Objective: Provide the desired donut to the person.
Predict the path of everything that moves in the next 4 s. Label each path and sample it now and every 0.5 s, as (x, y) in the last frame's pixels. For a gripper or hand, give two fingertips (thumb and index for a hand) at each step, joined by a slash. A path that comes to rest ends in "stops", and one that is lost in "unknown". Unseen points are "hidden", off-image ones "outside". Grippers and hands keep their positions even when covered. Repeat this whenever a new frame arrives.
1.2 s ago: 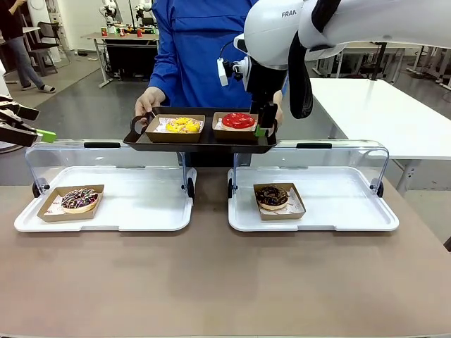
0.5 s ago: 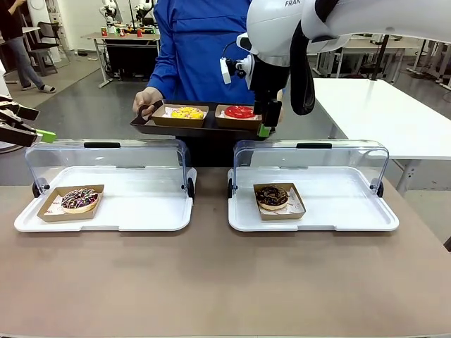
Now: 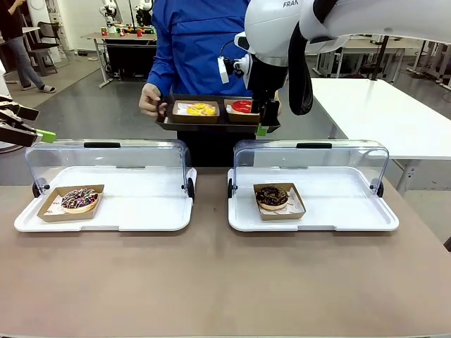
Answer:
black serving tray: (217, 114) (276, 113) (327, 118) (369, 123) (376, 125) (382, 126) stops
yellow donut in paper box: (196, 112) (268, 114) (329, 122) (379, 128) (387, 128) (393, 128) stops
red donut in paper box: (243, 111) (288, 104) (325, 107) (356, 110) (363, 113) (369, 116) stops
hand on the left: (159, 100)/(161, 112) (231, 106)/(238, 120) (302, 114)/(313, 128) (361, 121)/(373, 134) (373, 122)/(379, 135) (365, 125)/(366, 139) (280, 142)/(277, 154) (256, 154)/(256, 163) (273, 162)/(280, 169)
hand on the right: (273, 99)/(277, 112) (284, 89)/(292, 94) (320, 94)/(321, 99) (349, 99)/(344, 104) (354, 98)/(350, 105) (357, 98)/(354, 106) outside outside outside
robot's right gripper: (255, 114)/(260, 135) (255, 114)/(260, 135) (290, 91)/(293, 113) (358, 106)/(351, 133) (383, 117)/(375, 142) (392, 114)/(384, 137) (393, 109)/(383, 132) stops

